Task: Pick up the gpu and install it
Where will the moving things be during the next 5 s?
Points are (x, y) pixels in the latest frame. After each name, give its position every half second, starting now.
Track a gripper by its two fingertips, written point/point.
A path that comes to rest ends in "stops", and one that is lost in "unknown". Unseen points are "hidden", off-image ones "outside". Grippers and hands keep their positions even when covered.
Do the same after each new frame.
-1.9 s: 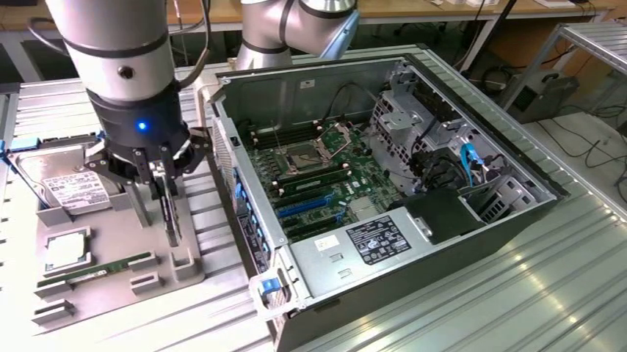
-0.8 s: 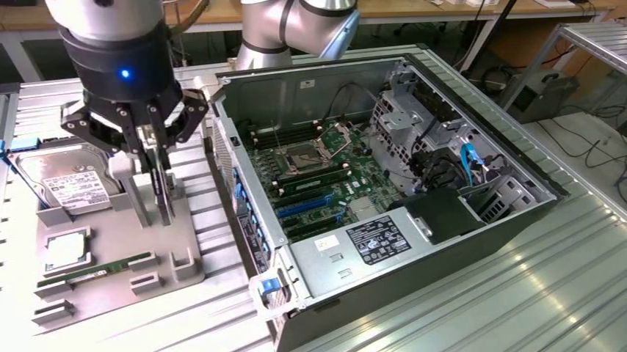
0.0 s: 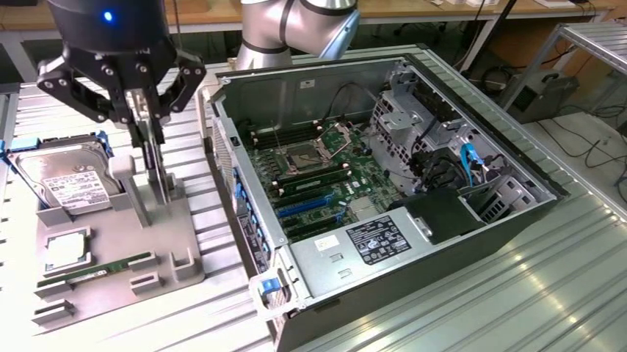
graphics card with black fan: (153, 151) (167, 140) (181, 130) (195, 120) (213, 110) (237, 106) (261, 103) (283, 101) (304, 100) (320, 101) (334, 105)
gripper: (158, 139)/(142, 142) (159, 126)/(142, 128) (171, 117)/(153, 119) (193, 105)/(176, 107) (218, 98)/(202, 100) (239, 94)/(223, 96) (266, 89)/(252, 91) (288, 85)/(274, 87) (309, 86)/(296, 87) (329, 89)/(317, 91) (342, 93)/(331, 95)

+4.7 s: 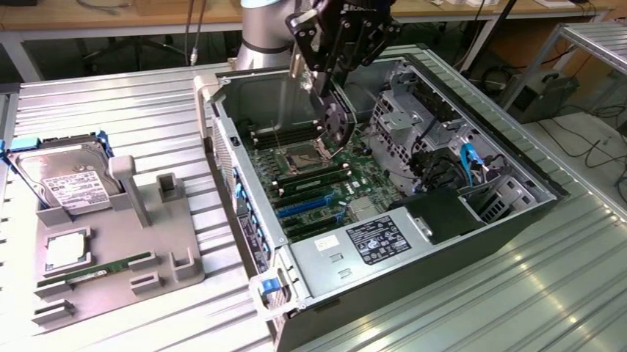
graphics card with black fan: (326, 102) (339, 107) (347, 110) (347, 110) (346, 109) (345, 109) (344, 108) (343, 107) (341, 107) stops
gripper: (335, 91)/(323, 92) (348, 96)/(337, 98) (357, 101)/(346, 102) (357, 101)/(346, 102) (357, 101)/(346, 102) (357, 101)/(346, 102) (355, 101)/(346, 103) stops

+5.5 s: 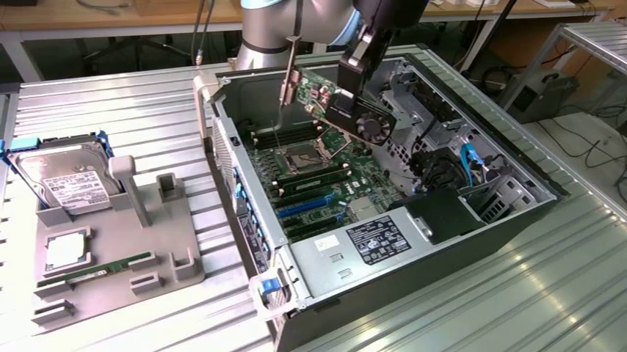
graphics card with black fan: (337, 106) (335, 106) (335, 108) (335, 110) (335, 111) (335, 113) (336, 115) (337, 119) (338, 122) (331, 130) (327, 137)
gripper: (350, 101)/(345, 107) (349, 102)/(346, 108) (348, 102)/(346, 110) (348, 103)/(348, 111) (348, 104)/(349, 112) (348, 105)/(350, 113) (348, 105)/(351, 113) (348, 106)/(353, 115) (348, 109)/(353, 117) (340, 117)/(345, 125) (335, 124)/(340, 132)

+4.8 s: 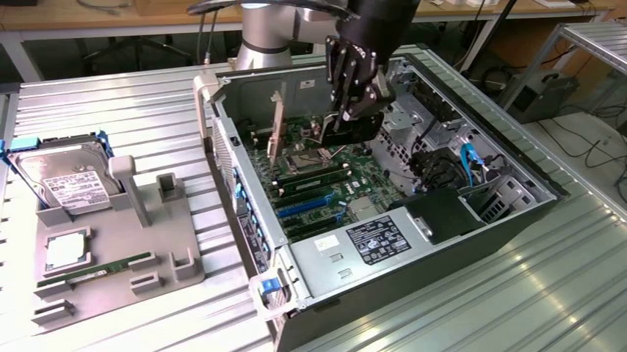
graphics card with black fan: (327, 134) (326, 141) (325, 149) (325, 156) (324, 160) (322, 165) (318, 169) (315, 173) (312, 176) (310, 178) (308, 181)
gripper: (336, 121)/(341, 129) (335, 130)/(340, 138) (335, 138)/(341, 146) (333, 144)/(338, 152) (333, 147)/(338, 155) (329, 151)/(335, 159) (324, 156)/(330, 164) (320, 162)/(325, 170) (318, 166)/(323, 174) (317, 170)/(322, 178) (316, 174)/(321, 182)

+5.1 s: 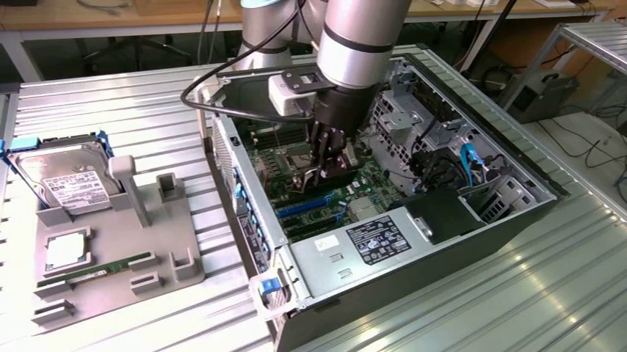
graphics card with black fan: (308, 182) (305, 186) (304, 188) (304, 188) (303, 189) (303, 191) (302, 193) stops
gripper: (316, 175)/(321, 183) (314, 179)/(319, 187) (314, 179)/(319, 187) (313, 180)/(318, 188) (313, 181)/(317, 189) (312, 183)/(316, 191) (310, 184)/(314, 192) (309, 186)/(313, 194) stops

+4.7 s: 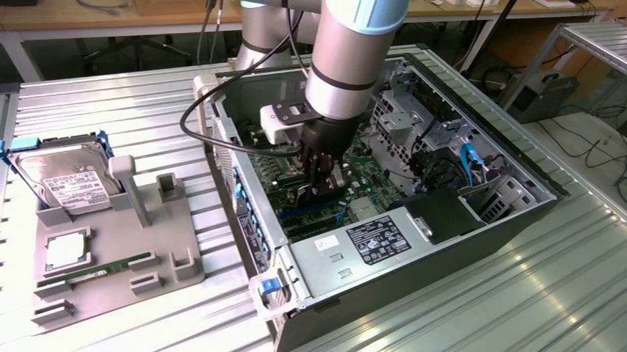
gripper: (307, 188)/(311, 196) (307, 188)/(311, 196) (307, 188)/(311, 197) (306, 185)/(312, 197) (308, 176)/(314, 188) (310, 170)/(314, 178) (307, 177)/(307, 177) (305, 182)/(305, 182) (304, 185)/(304, 185) (303, 189)/(303, 189) (304, 180)/(305, 181)

